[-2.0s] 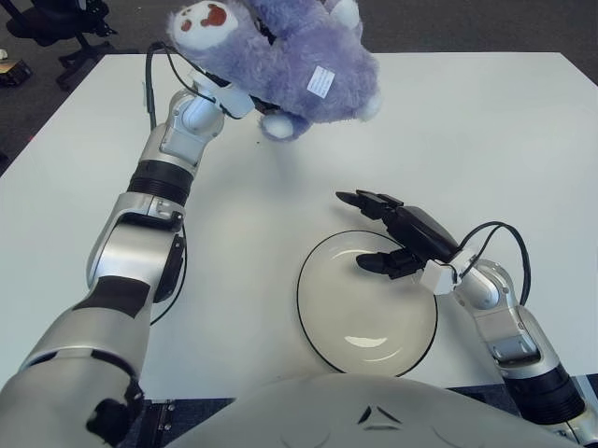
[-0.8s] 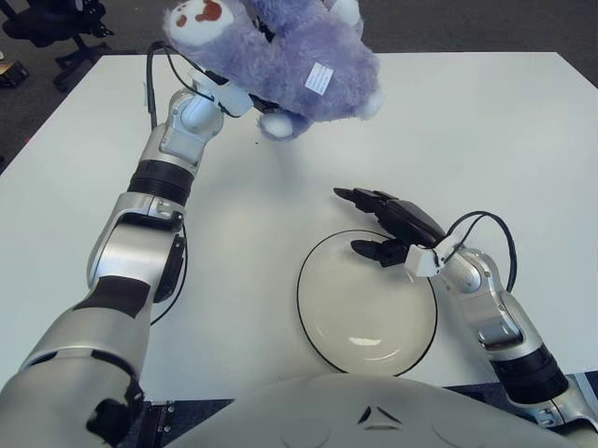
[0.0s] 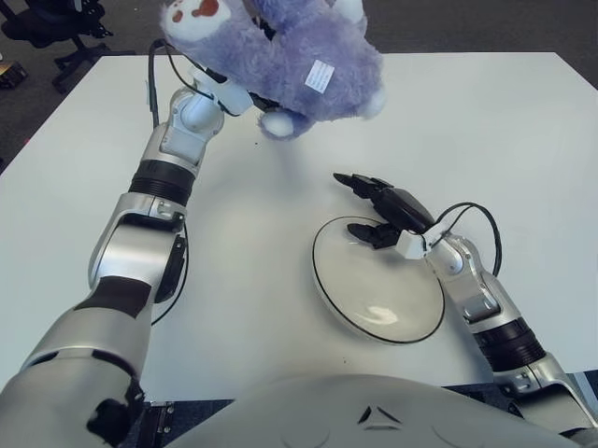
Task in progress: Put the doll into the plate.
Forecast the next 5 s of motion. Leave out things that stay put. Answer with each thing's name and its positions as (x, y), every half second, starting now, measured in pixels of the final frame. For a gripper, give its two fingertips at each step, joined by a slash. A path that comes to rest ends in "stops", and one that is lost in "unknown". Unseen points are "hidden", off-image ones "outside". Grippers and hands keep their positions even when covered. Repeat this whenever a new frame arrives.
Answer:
white plate with dark rim: (378, 280) (355, 253) (348, 231) stops
right gripper: (347, 226)/(333, 175) (347, 217)/(335, 168) (348, 206)/(337, 161) (348, 201)/(338, 155) (348, 196)/(338, 150) (352, 200)/(341, 153) (363, 188)/(344, 147) (391, 142)/(377, 111) (413, 104)/(390, 60) (431, 99)/(424, 57) (434, 100)/(434, 57)

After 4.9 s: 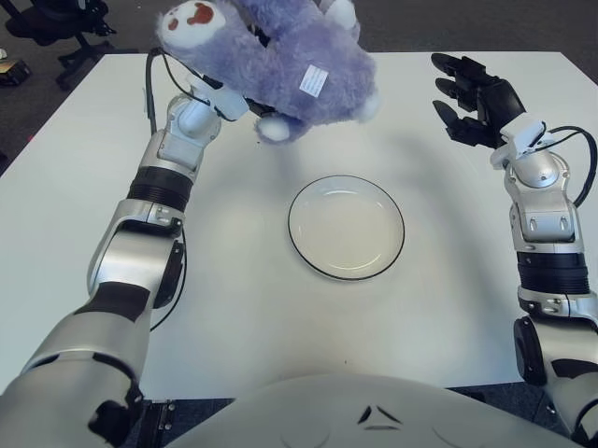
purple plush rabbit doll: (290, 61) (292, 67) (304, 88) (316, 110) (327, 131) (335, 142) (345, 156) (353, 169) (358, 178) (358, 184) (359, 190)
left gripper: (283, 112)/(306, 63) (286, 121)/(314, 72) (296, 138)/(328, 91) (306, 155)/(341, 110) (316, 172)/(355, 129) (321, 179)/(362, 137) (324, 189)/(370, 146) (325, 197)/(377, 148) (325, 202)/(381, 146) (321, 203)/(383, 155) (318, 204)/(384, 165)
right gripper: (433, 101)/(431, 57) (442, 96)/(448, 56) (445, 91)/(455, 52) (449, 86)/(461, 48) (452, 80)/(467, 44) (452, 80)/(466, 44) (452, 81)/(465, 46) (453, 82)/(466, 48) (454, 82)/(468, 50) (456, 83)/(469, 51) (458, 84)/(471, 53)

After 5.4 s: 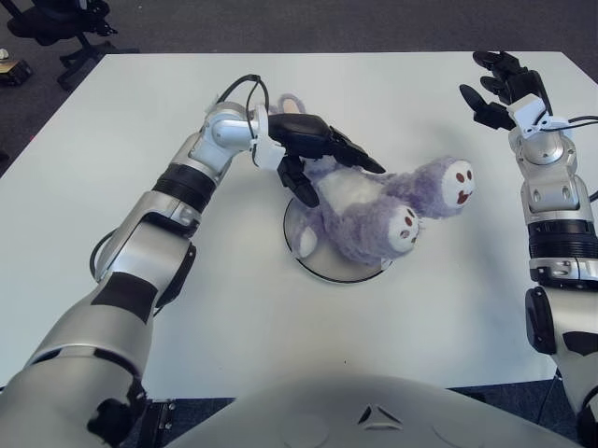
left gripper: (316, 205)/(385, 172) (310, 190)/(377, 161) (292, 150)/(370, 101) (284, 134)/(359, 70) (270, 121)/(329, 60) (251, 112)/(287, 63) (233, 103)/(245, 66) (235, 111)/(216, 89) (234, 137)/(217, 109) (231, 143)/(213, 111) (232, 146)/(215, 114)
right gripper: (460, 85)/(473, 54) (460, 86)/(472, 57) (460, 88)/(471, 60) (457, 92)/(466, 64) (453, 94)/(460, 67) (448, 94)/(453, 69) (443, 95)/(446, 71) (433, 100)/(446, 77) (418, 130)/(442, 112) (420, 147)/(443, 124) (426, 153)/(445, 127)

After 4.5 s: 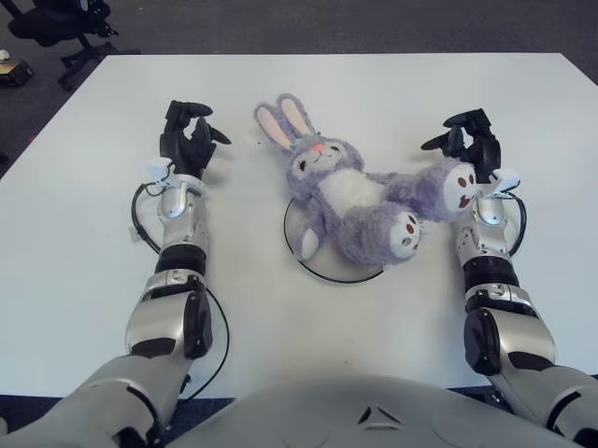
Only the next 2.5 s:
left gripper: (231, 143)/(213, 111) (232, 146)/(215, 114) (234, 150)/(217, 118) (235, 153)/(218, 120) (236, 154)/(219, 121) (238, 160)/(221, 126)
right gripper: (420, 147)/(443, 124) (426, 153)/(445, 127) (431, 158)/(447, 129) (435, 161)/(449, 130) stops

